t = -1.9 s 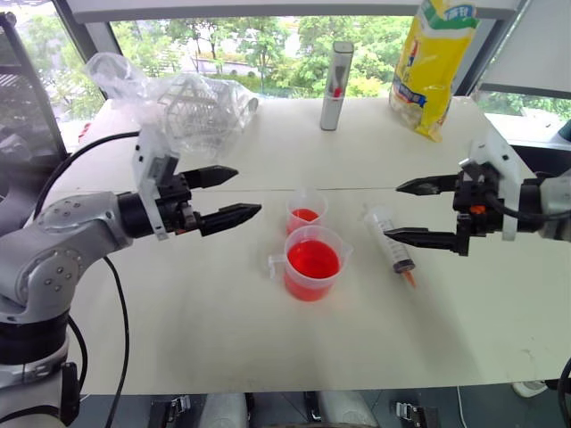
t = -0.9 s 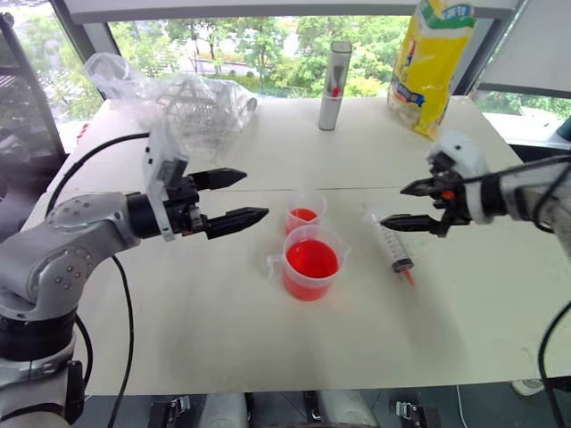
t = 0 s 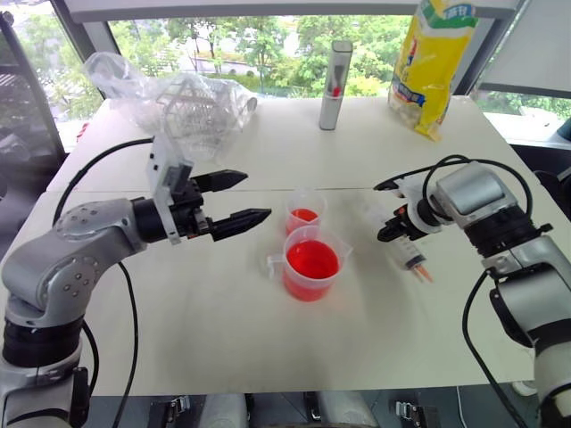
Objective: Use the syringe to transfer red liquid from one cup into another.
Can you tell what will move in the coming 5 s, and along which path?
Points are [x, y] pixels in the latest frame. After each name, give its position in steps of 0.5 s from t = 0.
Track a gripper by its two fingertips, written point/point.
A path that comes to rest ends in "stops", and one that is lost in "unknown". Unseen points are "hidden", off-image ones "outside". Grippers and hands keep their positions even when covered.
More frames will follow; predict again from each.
clear plastic syringe with orange tip: [394, 237] [387, 167] [362, 146] [327, 180] [320, 200] [312, 221] [313, 223] [313, 225] [316, 220] stops
left gripper: [248, 176]/[272, 210] [261, 153]/[282, 192] [278, 133]/[294, 175] [290, 126]/[301, 173] [287, 135]/[294, 183] [283, 144]/[287, 193] [312, 155]/[320, 192] [317, 175]/[325, 190] [321, 169]/[328, 180] [321, 160]/[328, 170] [320, 158]/[327, 167]
right gripper: [390, 221]/[377, 237] [387, 154]/[368, 168] [365, 137]/[340, 155] [330, 173]/[306, 190] [323, 194]/[301, 211] [317, 215]/[295, 232] [317, 217]/[296, 234] [318, 218]/[297, 235] [320, 214]/[299, 231] stops

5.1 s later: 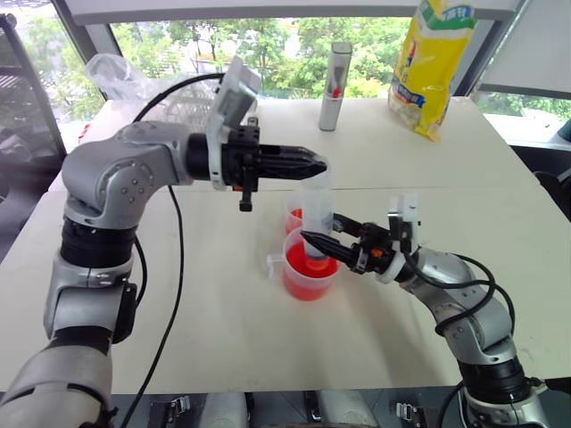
clear plastic syringe with orange tip: [316, 217] [315, 215] [317, 195] [313, 166] [310, 150] [310, 155] [309, 157] [308, 160] [306, 163] [308, 159] [321, 130]
left gripper: [320, 158]/[327, 167] [286, 111]/[299, 144] [256, 82]/[277, 121] [263, 81]/[286, 123] [295, 64]/[318, 107] [314, 81]/[329, 107] [319, 96]/[326, 105] [318, 103]/[323, 111] [316, 110]/[320, 118] [306, 124]/[310, 135] [259, 173]/[268, 199]
right gripper: [321, 216]/[300, 232] [319, 215]/[299, 232] [320, 196]/[299, 212] [316, 168]/[296, 181] [313, 152]/[294, 164] [312, 158]/[293, 170] [312, 160]/[292, 172] [311, 160]/[291, 172] [309, 160]/[290, 172] [311, 154]/[291, 166] [324, 125]/[302, 137]

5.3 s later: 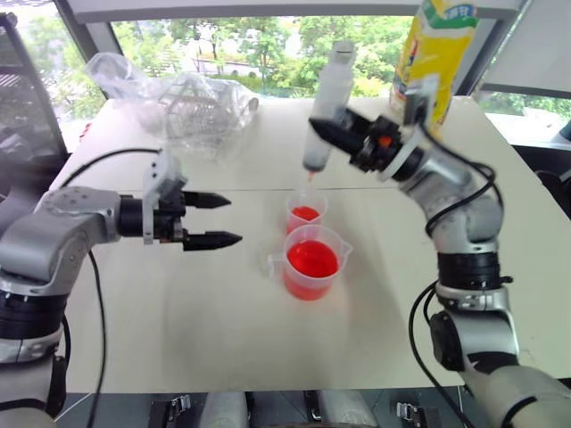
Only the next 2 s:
clear plastic syringe with orange tip: [328, 112] [363, 163] [382, 220] [381, 237] [374, 238]
left gripper: [231, 202]/[243, 238] [247, 205]/[254, 246] [250, 210]/[255, 254] [247, 216]/[252, 261] [244, 221]/[249, 266]
right gripper: [332, 108]/[309, 119] [362, 152]/[343, 163] [379, 206]/[363, 217] [396, 205]/[373, 219] [411, 191]/[386, 214]

